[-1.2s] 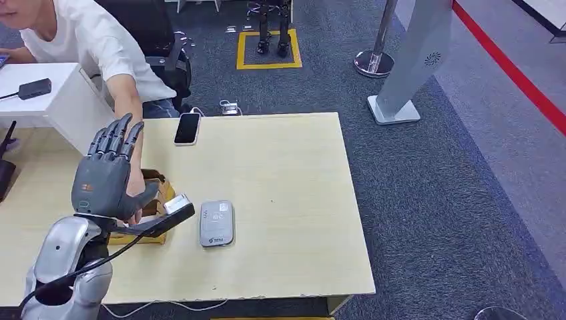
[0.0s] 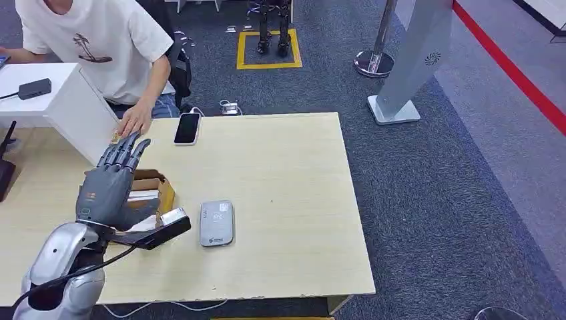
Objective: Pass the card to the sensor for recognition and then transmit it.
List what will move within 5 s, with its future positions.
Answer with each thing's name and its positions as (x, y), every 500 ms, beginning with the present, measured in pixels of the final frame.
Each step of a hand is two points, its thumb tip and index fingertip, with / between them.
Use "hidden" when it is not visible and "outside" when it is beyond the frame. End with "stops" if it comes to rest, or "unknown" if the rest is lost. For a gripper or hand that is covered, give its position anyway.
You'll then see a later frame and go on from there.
robot hand: (157, 202)/(149, 140) (149, 229)/(144, 168) (141, 255)/(140, 195) (138, 257)/(137, 199) (134, 260)/(135, 202) (131, 262)/(132, 205) (131, 262)/(130, 207) (132, 262)/(129, 208) (128, 250)/(122, 194) (131, 247)/(124, 192) (134, 248)/(126, 193)

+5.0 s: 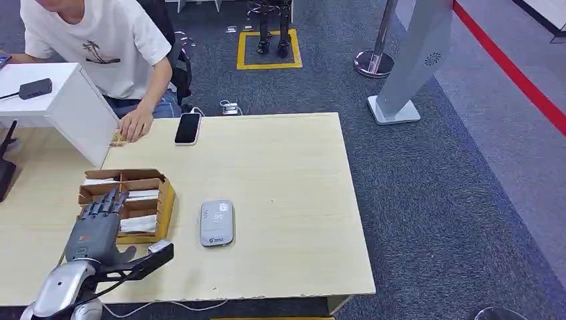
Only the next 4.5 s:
small tan card packet: hidden hidden hidden hidden (131, 220) (120, 187) (93, 155) (77, 149) (102, 140) (127, 132)
robot hand: (134, 248)/(126, 193) (131, 249)/(125, 195) (128, 247)/(124, 200) (127, 235)/(125, 215) (124, 222)/(123, 213) (113, 190)/(113, 183) (88, 159)/(88, 152) (70, 154)/(68, 147) (87, 151)/(72, 133) (104, 142)/(62, 112)
human hand on the right: (119, 130)/(123, 140) (119, 130)/(123, 140) (119, 130)/(123, 140) (119, 130)/(123, 140) (120, 130)/(123, 140) (121, 128)/(125, 137) (107, 130)/(121, 140) (88, 140)/(99, 152) (100, 135)/(101, 144) (125, 126)/(126, 134)

